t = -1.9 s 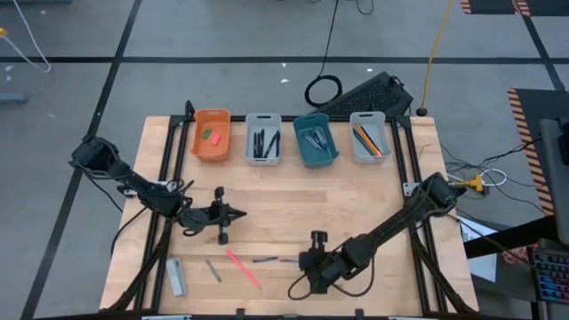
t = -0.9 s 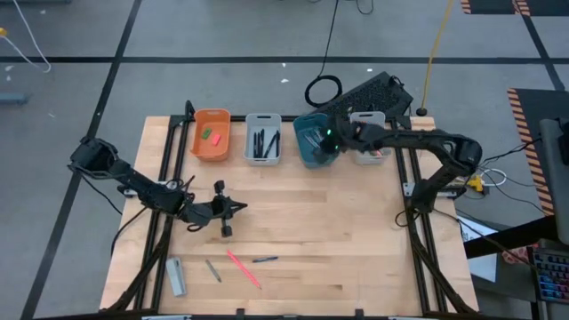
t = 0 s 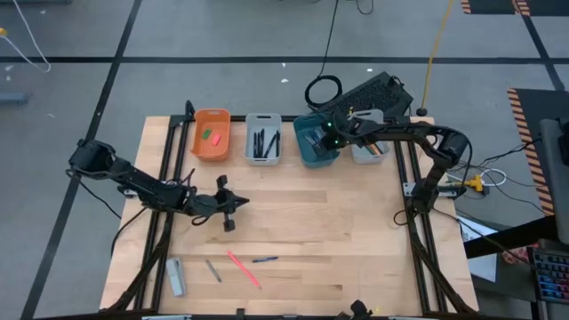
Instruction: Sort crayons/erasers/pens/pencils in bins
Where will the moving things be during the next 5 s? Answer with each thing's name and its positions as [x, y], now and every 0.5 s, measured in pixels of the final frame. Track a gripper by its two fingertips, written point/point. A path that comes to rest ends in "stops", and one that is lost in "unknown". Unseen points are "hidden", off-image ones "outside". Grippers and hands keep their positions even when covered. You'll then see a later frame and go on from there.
pink pencil: [244, 268] [244, 268] [244, 268] [244, 267] [249, 260] [256, 252] [265, 248] [274, 245] [280, 242] [283, 239] [286, 236]
blue crayon: [265, 260] [265, 260] [265, 260] [265, 260] [266, 256] [269, 249] [271, 239] [274, 227] [276, 218] [277, 215] [278, 212]
robot's left gripper: [250, 201]/[250, 201] [249, 212]/[249, 212] [231, 243]/[230, 246] [231, 248]/[229, 254] [228, 250]/[228, 251] [233, 246]/[233, 247] [249, 249]/[249, 249] [253, 245]/[253, 245] [256, 239]/[256, 239] [258, 236]/[258, 236] [262, 233]/[262, 234]
robot's right gripper: [321, 144]/[323, 142] [320, 136]/[322, 133] [319, 169]/[319, 169] [316, 184]/[316, 184] [317, 194]/[317, 194] [300, 221]/[300, 221] [300, 243]/[300, 237] [303, 256]/[303, 247] [304, 245]/[305, 238] [305, 240]/[305, 236] [306, 235]/[306, 234]

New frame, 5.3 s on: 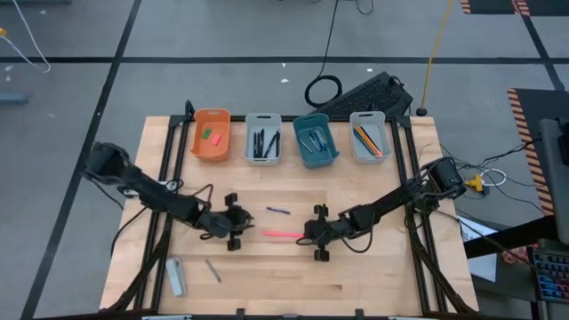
pink pencil: [288, 235] [290, 226] [303, 196] [343, 145] [354, 143] [365, 140] [369, 140] stops
robot's left gripper: [255, 221]/[255, 227] [245, 210]/[246, 213] [243, 208]/[243, 208] [243, 203]/[243, 203] [244, 201]/[244, 202] [245, 200]/[245, 201] [245, 196]/[245, 196] [244, 193]/[244, 193] stops
robot's right gripper: [306, 235]/[306, 234] [304, 232]/[304, 231] [314, 205]/[314, 204] [360, 153]/[361, 153] [376, 148]/[377, 147] [376, 148]/[378, 147] [360, 147]/[363, 144] [320, 178]/[320, 178] [299, 197]/[299, 197] [287, 210]/[289, 203] [286, 215]/[288, 209]

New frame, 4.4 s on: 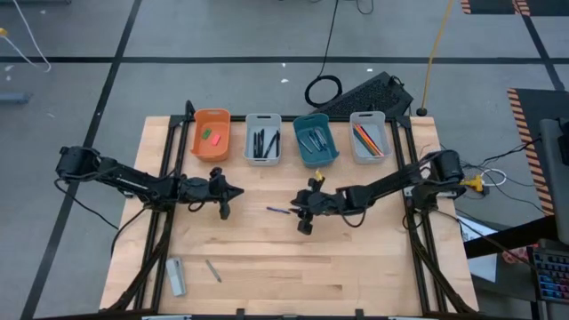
blue crayon: [278, 211] [278, 211] [278, 210] [277, 207] [282, 196] [304, 157] [313, 140] stops
robot's left gripper: [244, 191]/[244, 191] [244, 191]/[244, 192] [244, 191]/[244, 191] [244, 191]/[244, 192] [244, 192]/[244, 192] [244, 193]/[244, 193] [244, 194]/[244, 194] [244, 199]/[244, 199] [228, 228]/[228, 228] [212, 264]/[211, 266] [212, 263]/[210, 267]
robot's right gripper: [289, 209]/[291, 203] [287, 215]/[288, 209] [286, 211]/[287, 208] [287, 209]/[287, 208] [289, 201]/[289, 200] [317, 143]/[318, 142] [320, 140]/[321, 139] [319, 136]/[323, 133] [323, 152]/[323, 152] [322, 167]/[322, 167] [321, 168]/[321, 168]

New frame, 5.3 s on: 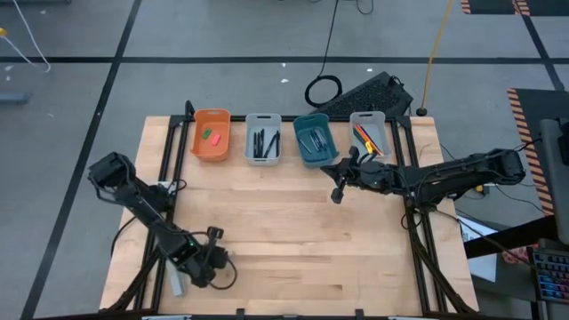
gray crayon: hidden [257, 271] [270, 275] [283, 278] [293, 280] [301, 283] [302, 284] [301, 284] [294, 279] [290, 275] [291, 273]
robot's left gripper: [222, 258]/[222, 258] [225, 260]/[224, 268] [236, 259]/[236, 260] [242, 252]/[242, 253] stops
robot's right gripper: [321, 168]/[321, 168] [319, 176]/[319, 176] [307, 217]/[307, 217] [298, 253]/[297, 250] [297, 273]/[292, 266] [302, 274]/[298, 269] [304, 274]/[299, 269] [306, 275]/[301, 270] [307, 272]/[306, 270] [306, 268]/[306, 266] [300, 271]/[297, 263]

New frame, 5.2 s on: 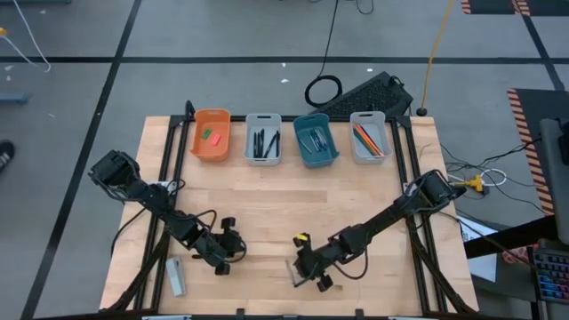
robot's left gripper: [245, 250]/[245, 251] [248, 247]/[248, 248] [251, 230]/[251, 231] [251, 228]/[252, 228] [250, 225]/[250, 225] [248, 220]/[248, 220] [248, 222]/[248, 223] [247, 225]/[247, 225] [246, 225]/[246, 225] [246, 224]/[246, 225] [245, 219]/[245, 219]
robot's right gripper: [297, 272]/[294, 265] [288, 272]/[290, 263] [289, 270]/[293, 264] [288, 267]/[294, 262] [293, 261]/[299, 256] [299, 262]/[303, 255] [297, 270]/[294, 262] [292, 265]/[292, 258] [295, 260]/[295, 259] [294, 252]/[294, 250] [304, 189]/[305, 188]

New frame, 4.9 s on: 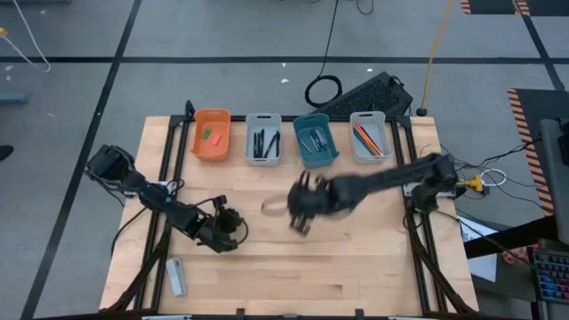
robot's left gripper: [244, 220]/[244, 220] [249, 214]/[249, 214] [258, 207]/[258, 208] [261, 204]/[261, 204] [258, 197]/[258, 197] [247, 184]/[247, 184] [240, 171]/[240, 171] [234, 165]/[234, 165] [226, 164]/[226, 164] [224, 166]/[224, 166] [222, 170]/[223, 170]
robot's right gripper: [301, 209]/[302, 207] [314, 147]/[316, 146] [316, 138]/[317, 138] [316, 140]/[319, 139] [320, 139]/[321, 137] [336, 155]/[336, 155] [351, 167]/[351, 167] [353, 162]/[353, 162] [358, 166]/[358, 166] stops

